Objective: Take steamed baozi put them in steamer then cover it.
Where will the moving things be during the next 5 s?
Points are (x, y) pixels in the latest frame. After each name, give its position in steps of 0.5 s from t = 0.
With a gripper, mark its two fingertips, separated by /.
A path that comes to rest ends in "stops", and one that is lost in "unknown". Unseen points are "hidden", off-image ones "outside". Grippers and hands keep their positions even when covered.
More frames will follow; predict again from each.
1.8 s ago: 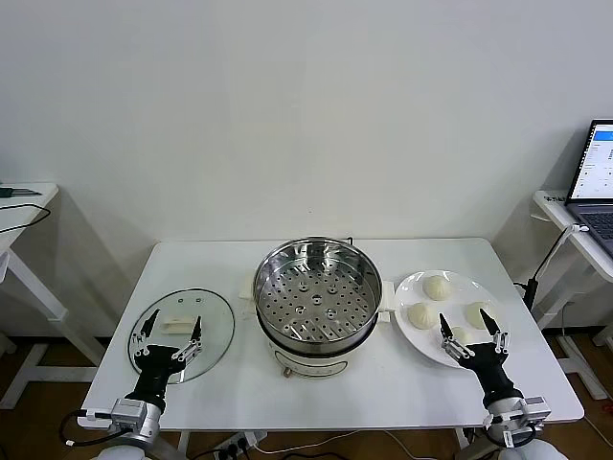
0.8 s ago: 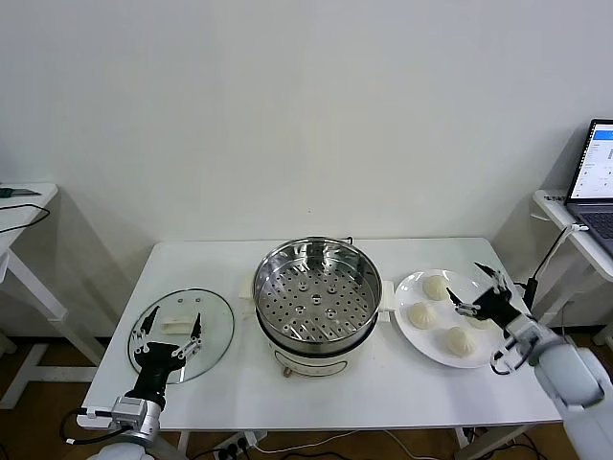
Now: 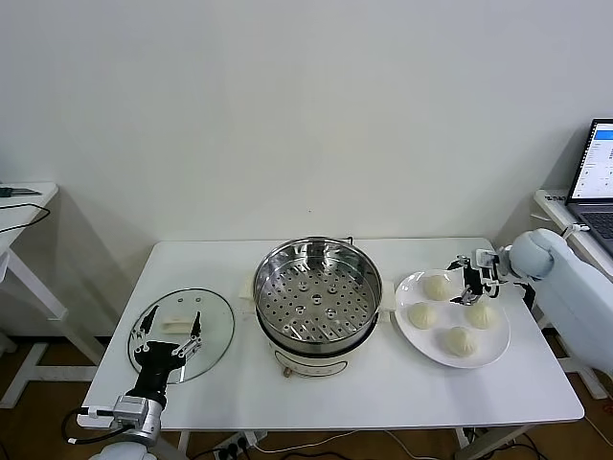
white baozi: (437, 287) (437, 287) (435, 287) (430, 283) (413, 264) (396, 245) (372, 240) (336, 256) (316, 264) (309, 266) (309, 266)
robot's left gripper: (154, 306)/(198, 312) (153, 307)/(197, 313) (156, 307)/(200, 314) (158, 307)/(201, 313) (159, 305)/(203, 312) (155, 305)/(200, 312) (144, 306)/(190, 313) (133, 308)/(179, 314) (130, 308)/(177, 314) (126, 308)/(173, 314) (131, 308)/(178, 314)
robot's right gripper: (451, 270)/(454, 300) (442, 274)/(447, 303) (440, 273)/(445, 302) (440, 274)/(444, 299) (443, 258)/(450, 283) (401, 223)/(423, 247) (342, 245)/(373, 257) (313, 262)/(344, 265) (301, 261)/(330, 264) (296, 262)/(330, 266) (332, 241)/(367, 255)

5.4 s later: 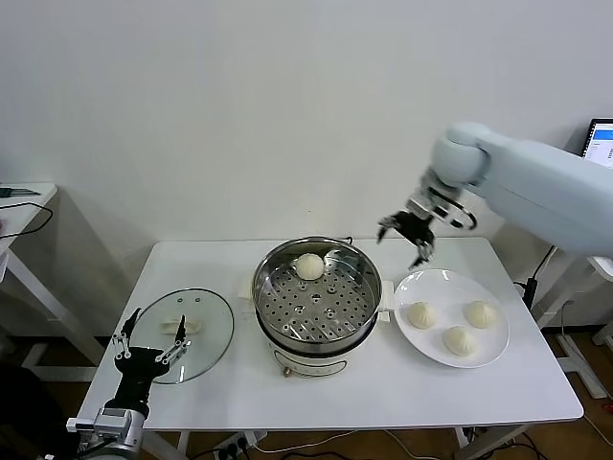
white baozi: (421, 315) (421, 315) (421, 315) (421, 315) (421, 314) (425, 310) (429, 290) (393, 270) (333, 271) (293, 283) (282, 297)
robot's left gripper: (137, 308)/(183, 315) (140, 309)/(186, 316) (142, 309)/(188, 316) (140, 311)/(186, 318) (141, 311)/(187, 318) (143, 309)/(189, 316) (141, 308)/(188, 315) (135, 303)/(183, 311) (124, 302)/(172, 308) (115, 304)/(164, 309) (113, 304)/(162, 309)
robot's right gripper: (401, 253)/(427, 283) (432, 285)/(445, 318) (430, 295)/(437, 326) (421, 296)/(427, 327) (422, 302)/(427, 326) (431, 300)/(435, 323) (436, 272)/(441, 297) (385, 254)/(392, 283) (319, 260)/(325, 287) (288, 276)/(292, 302) (282, 280)/(287, 310)

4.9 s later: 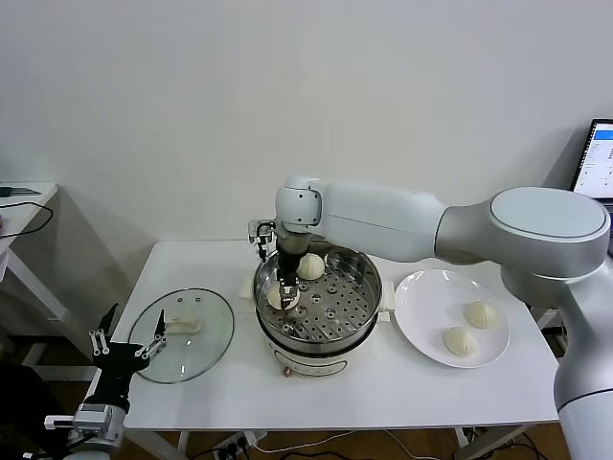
white baozi: (460, 341) (460, 341) (460, 341) (460, 341) (460, 341) (458, 341) (457, 341) (455, 327) (431, 275) (376, 245) (337, 269)
robot's left gripper: (113, 304)/(162, 309) (117, 305)/(166, 311) (125, 307)/(173, 313) (131, 310)/(179, 317) (131, 311)/(179, 318) (130, 313)/(177, 319) (130, 313)/(178, 319) (131, 311)/(179, 318) (131, 310)/(179, 317) (126, 311)/(173, 317) (125, 311)/(172, 318)
robot's right gripper: (282, 282)/(286, 309) (315, 259)/(321, 292) (412, 268)/(420, 302) (459, 306)/(468, 340) (467, 318)/(475, 352) (463, 325)/(472, 358) (461, 331)/(467, 356) (462, 319)/(469, 344) (426, 248)/(440, 274) (359, 232)/(387, 246) (320, 273)/(351, 275)

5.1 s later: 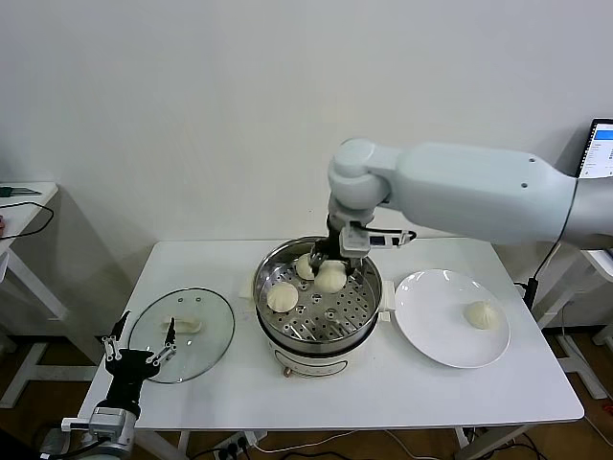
white baozi: (329, 277) (318, 305) (317, 311) (316, 318) (315, 324) stops
white baozi: (480, 314) (480, 314) (480, 314) (480, 314) (480, 314) (480, 314) (480, 314) (480, 314) (480, 313) (481, 312) (473, 282)
robot's right gripper: (317, 281)/(347, 282) (305, 309)/(336, 307) (304, 327)/(335, 324) (317, 294)/(357, 297) (405, 262)/(436, 289) (467, 280)/(485, 311) (487, 291)/(500, 322) (483, 297)/(494, 327) (480, 301)/(490, 329) (480, 301)/(489, 327) (474, 271)/(482, 297)

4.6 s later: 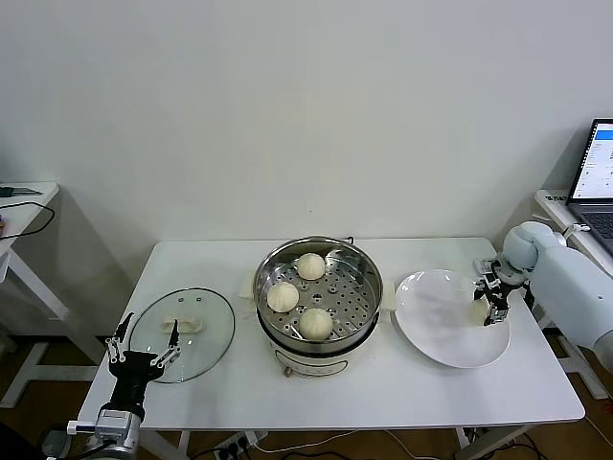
white baozi: (481, 311) (471, 274) (412, 252) (358, 265) (351, 276) (344, 286) (340, 290) stops
robot's left gripper: (129, 313)/(176, 320) (130, 308)/(177, 316) (131, 302)/(177, 309) (129, 301)/(176, 308) (126, 302)/(173, 308) (126, 302)/(173, 309) (129, 304)/(175, 311) (129, 303)/(176, 310) (131, 300)/(178, 308) (139, 296)/(184, 303) (140, 298)/(185, 306)
robot's right gripper: (481, 299)/(491, 324) (464, 261)/(473, 288) (406, 240)/(415, 269) (356, 256)/(367, 284) (348, 275)/(358, 302) (342, 278)/(352, 304) (338, 272)/(348, 302) (358, 236)/(365, 269) (399, 184)/(388, 218) (468, 173)/(432, 192) (508, 277)/(467, 278)

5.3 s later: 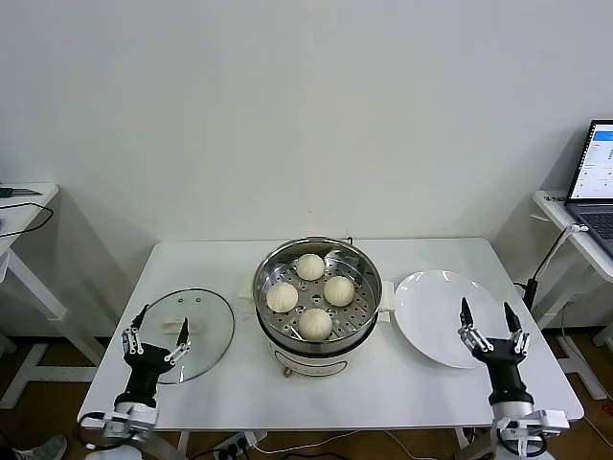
glass lid with cream handle: (181, 335) (181, 335) (181, 335) (181, 335) (172, 327) (161, 316) (151, 305) (190, 293) (242, 281) (282, 273) (296, 276)
robot's left gripper: (145, 303)/(186, 317) (162, 314)/(181, 335) (171, 312)/(181, 334) (173, 298)/(181, 319) (178, 293)/(183, 309) (182, 299)/(183, 303) (156, 279)/(157, 281) (158, 238)/(161, 241) (235, 234)/(237, 238) (279, 231)/(280, 235) (302, 239)/(303, 243)
robot's right gripper: (508, 306)/(467, 301) (499, 319)/(458, 312) (497, 325)/(456, 317) (496, 327)/(456, 320) (497, 329)/(456, 321) (495, 328)/(455, 321) (495, 325)/(455, 317) (498, 323)/(457, 315) (503, 325)/(462, 317) (500, 328)/(459, 320) (495, 329)/(455, 322)

